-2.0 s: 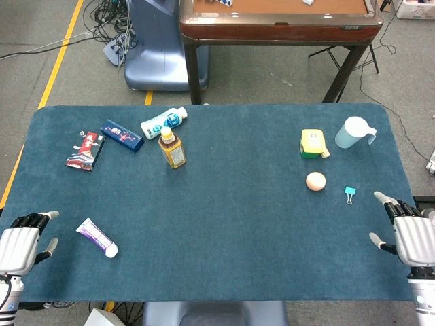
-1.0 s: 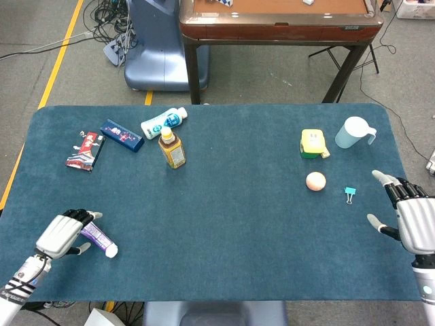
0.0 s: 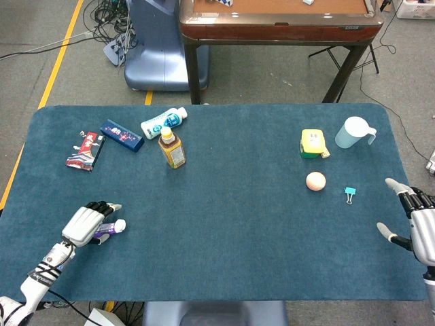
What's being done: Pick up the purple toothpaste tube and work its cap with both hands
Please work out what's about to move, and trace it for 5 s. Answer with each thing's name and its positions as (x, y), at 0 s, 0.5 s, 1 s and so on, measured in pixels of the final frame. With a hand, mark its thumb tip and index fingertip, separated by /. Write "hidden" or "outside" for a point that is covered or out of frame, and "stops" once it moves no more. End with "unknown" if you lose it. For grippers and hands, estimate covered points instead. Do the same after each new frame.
purple toothpaste tube: (103, 230) (103, 230) (104, 228) (106, 227) (112, 223) (122, 215) (158, 216) (180, 217) (187, 218) (185, 217) (184, 214)
left hand: (108, 235)/(120, 206) (96, 238)/(104, 214) (95, 237)/(101, 218) (98, 235)/(102, 219) (104, 230)/(108, 216) (116, 222)/(118, 210) (150, 224)/(154, 211) (171, 226)/(175, 213) (179, 226)/(183, 213) (177, 224)/(181, 212) (174, 222)/(177, 209)
right hand: (378, 224)/(386, 180) (378, 225)/(387, 181) (382, 228)/(392, 183) (383, 228)/(394, 183) (374, 226)/(381, 181) (351, 221)/(348, 177) (274, 233)/(266, 198) (227, 232)/(218, 205) (209, 228)/(202, 205) (211, 223)/(206, 203) (214, 225)/(207, 199)

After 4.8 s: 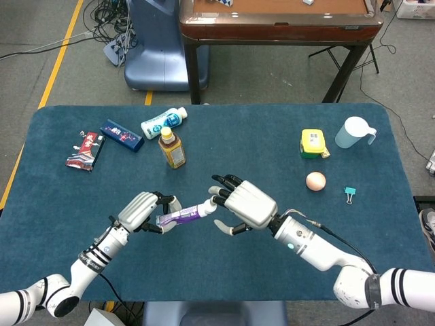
purple toothpaste tube: (185, 215) (183, 213) (183, 210) (184, 208) (185, 207) (186, 207) (185, 206) (183, 204) (182, 204) (179, 207) (175, 216)
left hand: (175, 222)/(179, 210) (172, 221)/(175, 208) (173, 219)/(176, 206) (176, 217)/(178, 203) (177, 216)/(179, 202) (178, 217)/(181, 202) (178, 216)/(181, 202) (178, 212)/(179, 199) (177, 212)/(179, 199) (173, 215)/(174, 203) (168, 222)/(170, 211)
right hand: (215, 221)/(211, 201) (212, 232)/(202, 197) (201, 233)/(187, 188) (189, 228)/(174, 179) (185, 220)/(169, 174) (181, 216)/(165, 173) (178, 213)/(162, 171) (181, 204)/(164, 164) (185, 200)/(165, 163) (195, 202)/(173, 160) (216, 202)/(199, 156)

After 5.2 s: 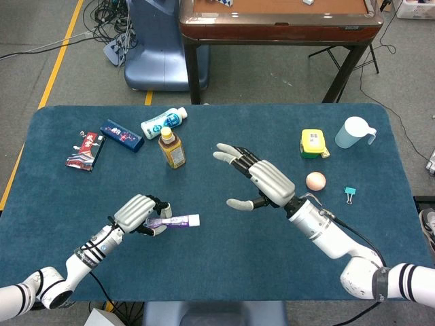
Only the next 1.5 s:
purple toothpaste tube: (173, 221) (167, 230) stops
left hand: (166, 227)/(169, 215) (160, 228)/(170, 213) (120, 212)/(130, 193) (71, 213)/(74, 191)
right hand: (228, 202)/(214, 154) (249, 200)/(239, 153) (292, 205)/(292, 158) (341, 220)/(350, 171)

